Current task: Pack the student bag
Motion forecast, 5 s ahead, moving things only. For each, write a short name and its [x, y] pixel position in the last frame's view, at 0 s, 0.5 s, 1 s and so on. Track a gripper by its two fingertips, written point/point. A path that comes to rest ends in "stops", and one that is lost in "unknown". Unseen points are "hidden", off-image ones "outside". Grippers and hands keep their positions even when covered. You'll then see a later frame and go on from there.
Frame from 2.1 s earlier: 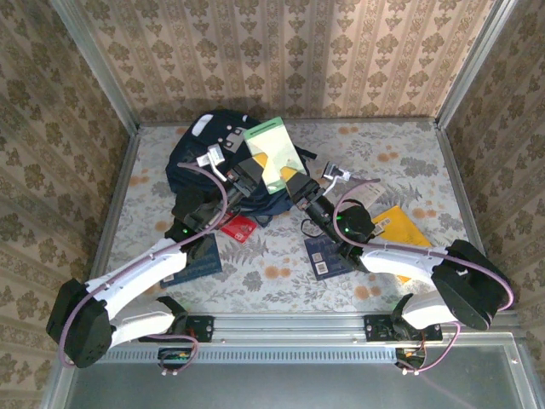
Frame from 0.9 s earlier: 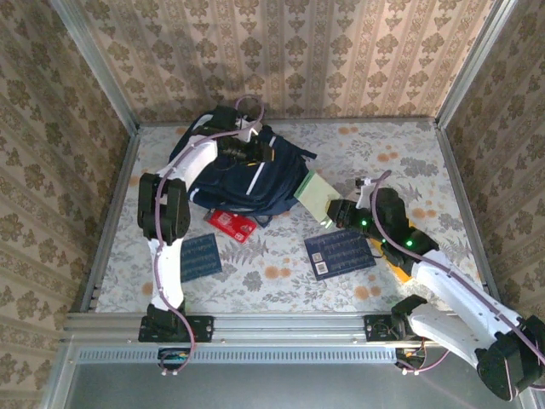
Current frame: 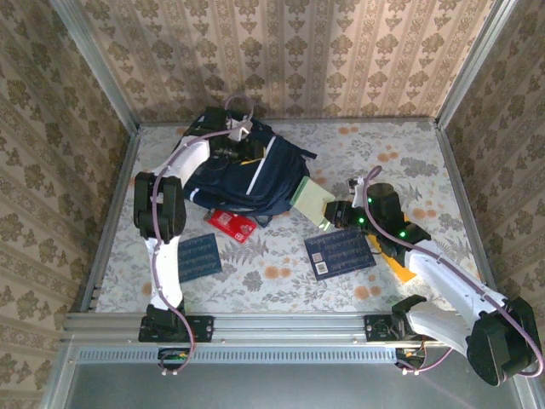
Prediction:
navy backpack: [237, 166] [237, 166] [238, 166] [239, 167] [241, 167] [249, 165] [253, 162] [244, 158] [241, 160] [247, 167] [246, 166]
light green notepad: [314, 203] [313, 206] [309, 196] [306, 186] [296, 177] hidden hidden hidden hidden hidden hidden
red stationery packet: [231, 224] [231, 224] [230, 225] [230, 225] [229, 226] [236, 235] stops
robot's left gripper: [256, 159]/[265, 156] [267, 163]/[275, 160] [271, 168]/[275, 167] [258, 148]/[259, 148] [247, 135]/[247, 135] [249, 121]/[250, 120] [247, 114]/[247, 114] [233, 110]/[233, 109] [236, 108]/[236, 108] [260, 137]/[269, 134] [239, 202]/[254, 198]
robot's right gripper: [324, 207]/[327, 208] [322, 211]/[325, 211] [321, 210]/[324, 211] [320, 197]/[323, 198] [305, 181]/[308, 182] [258, 159]/[261, 161] [237, 161]/[248, 168] [249, 150]/[265, 161] [290, 151]/[308, 158] [301, 184]/[320, 186] [286, 209]/[300, 205]

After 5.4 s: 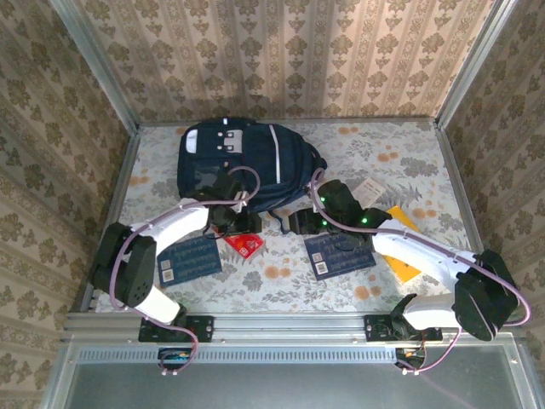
red stationery packet: [238, 236] [250, 242] [268, 251] [268, 251] [268, 251] [264, 253] [261, 254] [261, 254] [261, 255] [259, 255] [254, 254]
robot's left gripper: [241, 232]/[258, 230] [261, 245]/[277, 246] [273, 254]/[287, 256] [238, 261]/[253, 255] [242, 256]/[255, 249] stops
robot's right gripper: [290, 220]/[305, 217] [292, 223]/[307, 219] [289, 232]/[303, 229] [270, 239]/[279, 238] [268, 237]/[278, 236] [264, 242]/[274, 242] [261, 242]/[268, 245] [262, 240]/[267, 243] [270, 244]/[275, 245] [265, 246]/[270, 247] [256, 243]/[263, 247]

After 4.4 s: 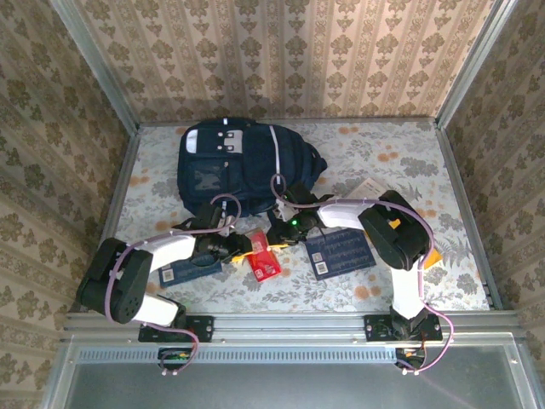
red stationery packet: [261, 255] [254, 254] [254, 250] [247, 232] [232, 205] [229, 202] [234, 203] [273, 203] [323, 202] [348, 203] [348, 205]
robot's left gripper: [245, 256]/[253, 251] [245, 256]/[253, 252] [250, 247]/[252, 246] [242, 228]/[243, 227] [225, 206]/[225, 205] [223, 203]/[223, 202] [227, 207]/[228, 203] [221, 196]/[235, 183] [267, 151]/[279, 147] [275, 151]/[284, 148] [272, 149]/[280, 146]
robot's right gripper: [268, 245]/[273, 245] [256, 244]/[264, 248] [259, 242]/[265, 246] [271, 224]/[282, 232] [267, 200]/[271, 214] [251, 201]/[253, 212] [246, 208]/[246, 209] [306, 192]/[307, 193] [352, 207]/[353, 208] stops

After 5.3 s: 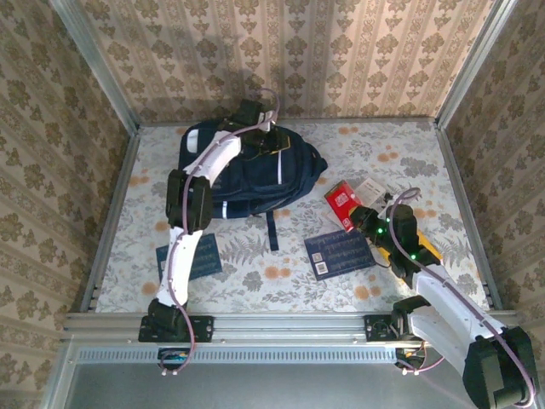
navy backpack: [246, 167] [250, 170] [256, 171] [264, 181] [267, 185] [263, 187] [259, 187] [255, 185] [250, 184] [246, 182] [246, 182]
red stationery packet: [347, 205] [343, 201] [331, 190] [312, 182] [307, 179] [303, 181] [297, 188] [290, 188] [282, 188] [274, 187] [274, 187]
robot's left gripper: [283, 148]/[289, 146] [285, 150]/[286, 150] [272, 136]/[273, 136] [281, 155]/[291, 154] [282, 164]/[304, 171] [281, 172]/[300, 181] [286, 184]/[288, 185] [280, 178]/[280, 178] [252, 146]/[252, 146] [254, 170]/[271, 174] [257, 174]/[271, 174]
robot's right gripper: [352, 210]/[353, 211] [350, 205]/[350, 206] [340, 194]/[340, 194] [309, 180]/[310, 181] [307, 177]/[307, 177] [305, 181]/[305, 182] [300, 189]/[301, 190] [300, 192]/[300, 193] [293, 199]/[294, 199] [279, 188]/[279, 189] [279, 189]/[279, 189]

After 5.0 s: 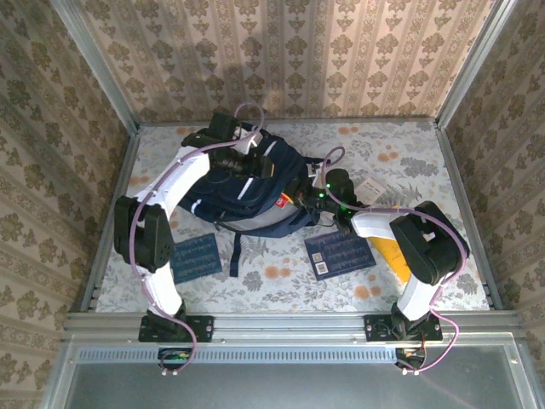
navy backpack: [246, 182] [246, 182] [248, 173] [255, 174] [260, 173] [265, 174] [272, 176] [267, 174] [252, 175] [240, 172] [239, 172]
red stationery packet: [274, 187] [274, 187] [270, 191] [275, 192] [283, 191] [261, 189] hidden hidden hidden hidden hidden
robot's left gripper: [257, 174]/[271, 173] [263, 168]/[263, 168] [249, 131]/[250, 130] [259, 132]/[259, 132] [261, 130]/[262, 130] [267, 128]/[267, 128] [269, 129]/[269, 129] [264, 130]/[264, 130] [263, 150]/[263, 150] [257, 160]/[258, 159] [252, 162]/[263, 156]
robot's right gripper: [279, 189]/[279, 190] [279, 189]/[279, 190] [282, 196]/[282, 196] [283, 195]/[284, 196] [295, 187]/[296, 188] [263, 191]/[264, 191] [244, 181]/[258, 190] [268, 187]/[283, 191] [316, 198]/[332, 199] [351, 201]/[370, 211] [367, 186]/[383, 200]

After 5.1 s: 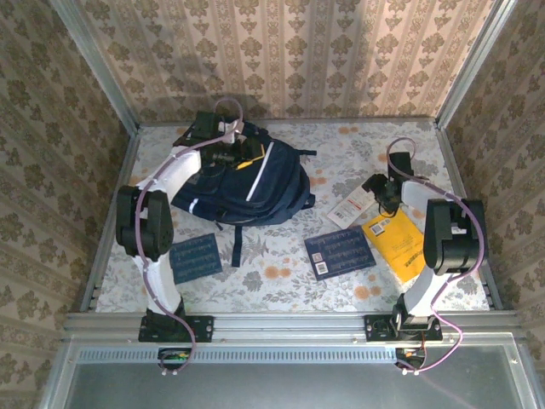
navy backpack: [238, 172] [238, 172] [238, 172] [238, 172] [238, 172] [233, 170] [228, 168] [224, 166] [220, 164] stops
long white stationery packet: [355, 203] [353, 202] [332, 197] [320, 200] [318, 200] [317, 199] [317, 199] [316, 197] [315, 195] [312, 194] [299, 192]
robot's left gripper: [252, 161]/[263, 154] [248, 156]/[260, 148] [249, 156]/[260, 148] [249, 156]/[260, 148] [268, 166]/[278, 163] [307, 209]/[321, 207] [299, 205]/[315, 201] [294, 201]/[304, 198] [296, 202]/[300, 200] [290, 194]/[303, 189] [274, 170]/[288, 167]
robot's right gripper: [367, 188]/[381, 202] [361, 188]/[372, 199] [341, 180]/[345, 185] [322, 185]/[326, 190] [327, 190]/[335, 196] [328, 191]/[337, 196] [327, 190]/[336, 196] [313, 192]/[322, 198] [307, 193]/[312, 198] [316, 187]/[318, 188] [291, 183]/[291, 183]

